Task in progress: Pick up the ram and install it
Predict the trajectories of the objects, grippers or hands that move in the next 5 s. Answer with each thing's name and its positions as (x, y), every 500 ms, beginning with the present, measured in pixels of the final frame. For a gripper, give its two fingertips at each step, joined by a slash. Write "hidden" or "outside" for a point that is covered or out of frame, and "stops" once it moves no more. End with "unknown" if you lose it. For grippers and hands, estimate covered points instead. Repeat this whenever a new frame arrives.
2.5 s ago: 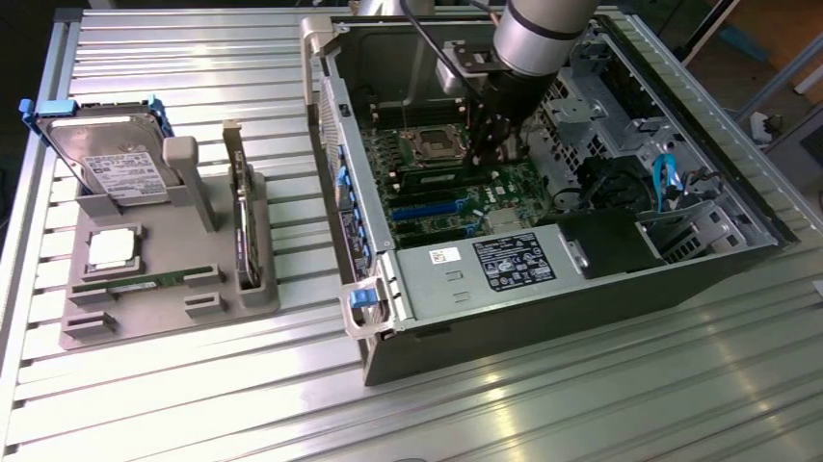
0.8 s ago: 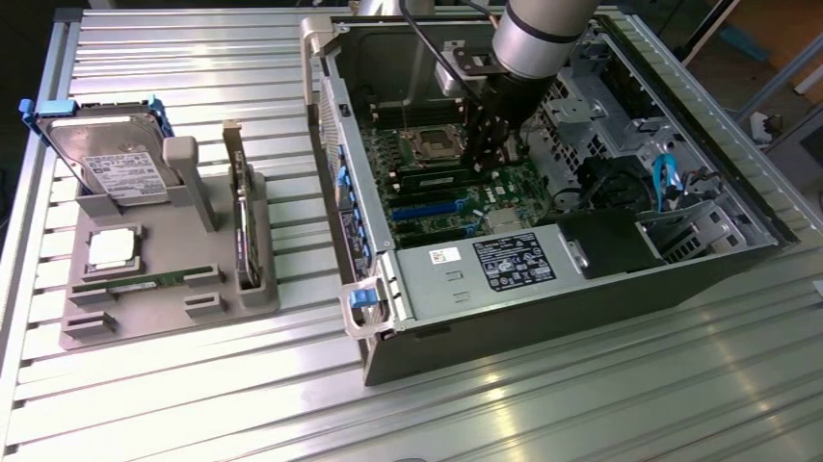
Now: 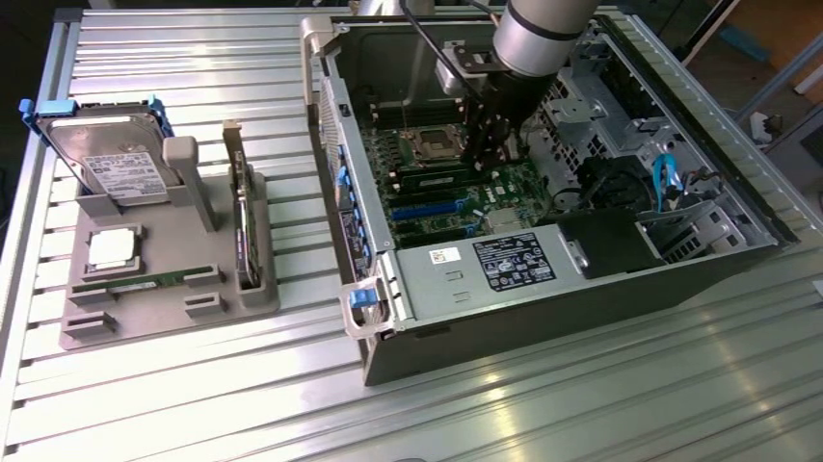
black robot gripper: (472, 172)/(471, 166) (475, 166)/(473, 160) (479, 160)/(476, 153) (482, 152)/(480, 146) (486, 144)/(483, 138) (490, 135)/(488, 129) (495, 125)/(493, 118) (500, 115)/(498, 108) (504, 107)/(502, 100) stops

